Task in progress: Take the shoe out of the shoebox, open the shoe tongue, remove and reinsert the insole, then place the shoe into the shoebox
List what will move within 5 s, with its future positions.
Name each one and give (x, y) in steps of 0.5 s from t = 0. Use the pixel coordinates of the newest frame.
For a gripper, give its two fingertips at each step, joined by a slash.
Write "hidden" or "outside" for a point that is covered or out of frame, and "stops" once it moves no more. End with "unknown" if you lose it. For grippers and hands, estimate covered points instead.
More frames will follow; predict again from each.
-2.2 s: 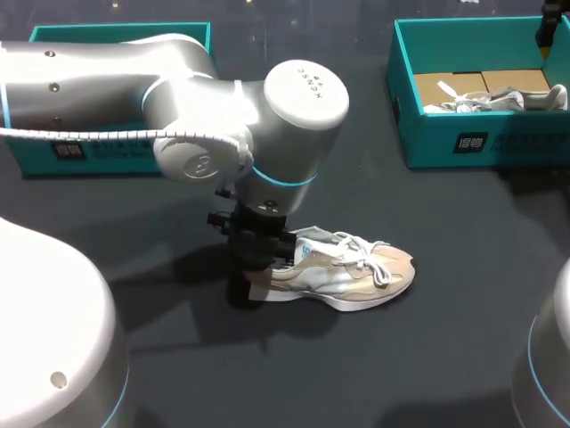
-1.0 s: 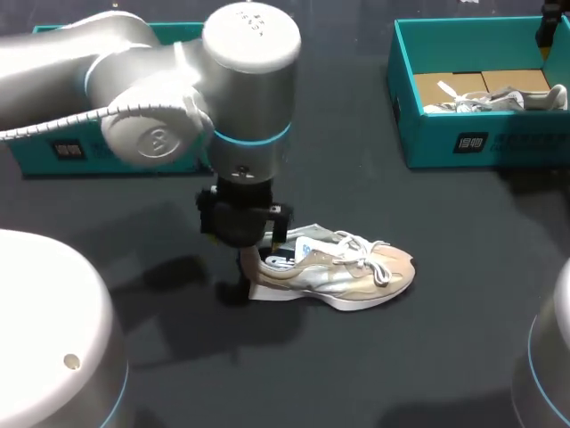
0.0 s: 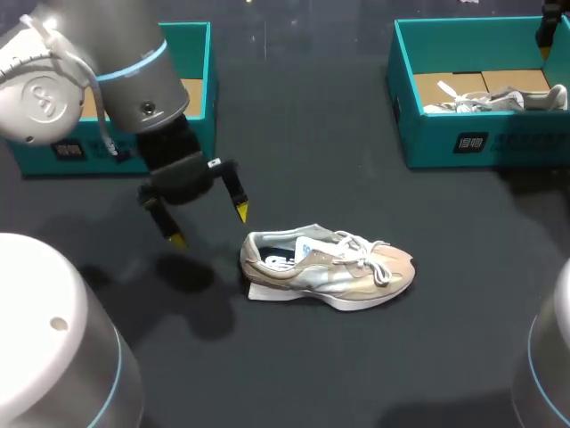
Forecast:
robot's left gripper: (238, 221)/(188, 245) (227, 214)/(188, 251) (220, 218)/(187, 258) (207, 232)/(181, 275) (204, 228)/(182, 271) (196, 238)/(184, 279) (185, 252)/(176, 293) (177, 257)/(169, 298) (182, 257)/(174, 297) (196, 258)/(189, 298) (209, 253)/(206, 294)

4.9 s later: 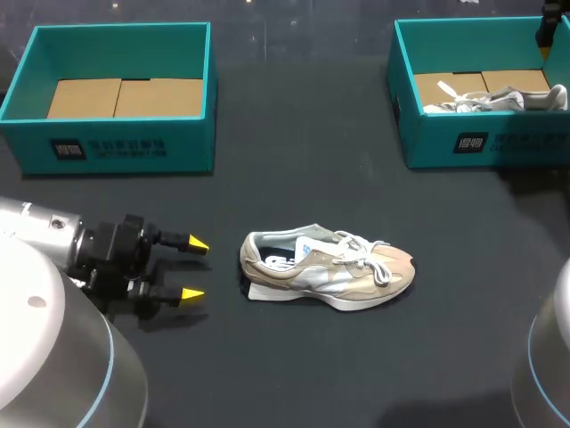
robot's left gripper: (206, 254)/(202, 295) (225, 246)/(223, 286) (238, 247)/(235, 286) (255, 250)/(253, 290) (263, 250)/(263, 289) (267, 251)/(266, 289) (273, 251)/(272, 290) stops
robot's right gripper: (545, 57)/outside (545, 57)/outside (545, 57)/outside (545, 57)/outside (545, 57)/outside (545, 57)/outside (545, 57)/outside (545, 57)/outside (545, 57)/outside (538, 63)/outside (470, 82)/(525, 81)

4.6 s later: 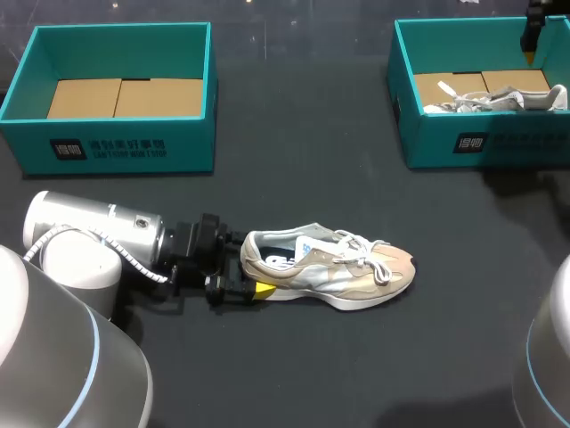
robot's right gripper: (526, 64)/outside (459, 88)/(514, 88) (453, 89)/(508, 89) (393, 135)/(449, 132) (379, 146)/(435, 146) (337, 185)/(394, 183) (301, 213)/(356, 212) (292, 224)/(346, 220) (284, 241)/(335, 233) (285, 252)/(334, 240) (291, 255)/(338, 242)

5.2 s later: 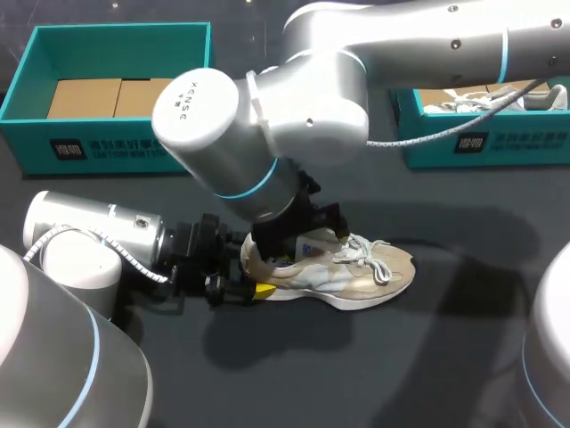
robot's right gripper: (293, 257)/(339, 243) (303, 259)/(345, 245) (315, 254)/(348, 243) (328, 249)/(340, 246) (351, 248)/(353, 248) (366, 248)/(368, 248) (387, 251)/(389, 251) (391, 254)/(412, 254) (387, 234)/(411, 233) (358, 202)/(374, 197) (317, 208)/(317, 208)

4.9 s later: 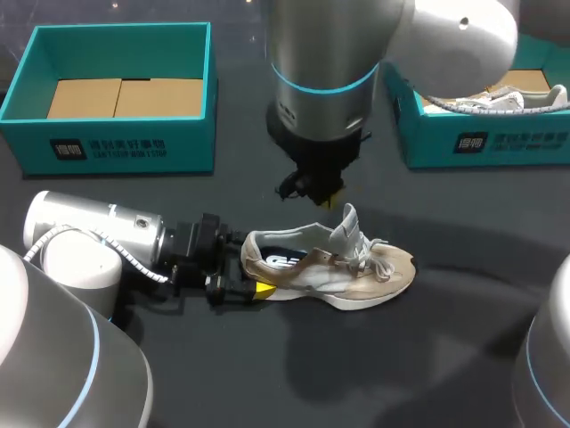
robot's right gripper: (321, 206)/(322, 206) (301, 218)/(301, 217) (295, 232)/(295, 231) (282, 241)/(282, 241) (283, 248)/(283, 248) (292, 258)/(292, 258) (309, 260)/(309, 260) (313, 270)/(317, 254) (309, 278)/(313, 262) (312, 276)/(312, 274) (315, 268)/(315, 266)

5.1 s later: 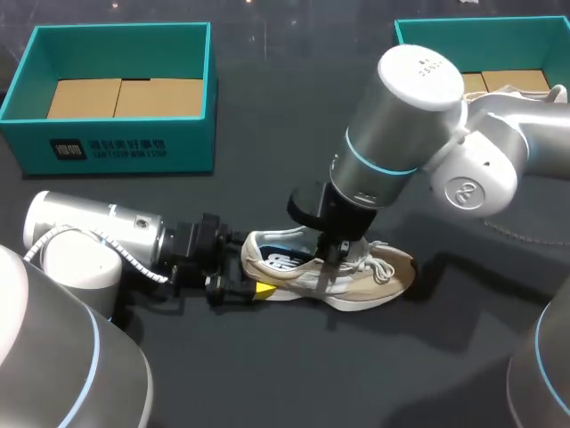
black insole with white logo: (326, 271) (325, 264) (319, 257) (303, 253) (295, 250) (294, 249) (294, 249) (294, 249) (283, 243) (265, 225) (264, 202)
robot's right gripper: (317, 266)/(317, 264) (322, 256)/(322, 254) (317, 249)/(316, 247) (296, 244)/(296, 243) (291, 244)/(290, 227) (288, 245)/(288, 224) (282, 250)/(282, 236) (273, 254)/(273, 247) (256, 246)/(256, 245) (251, 241)/(251, 240) (238, 188)/(237, 187)

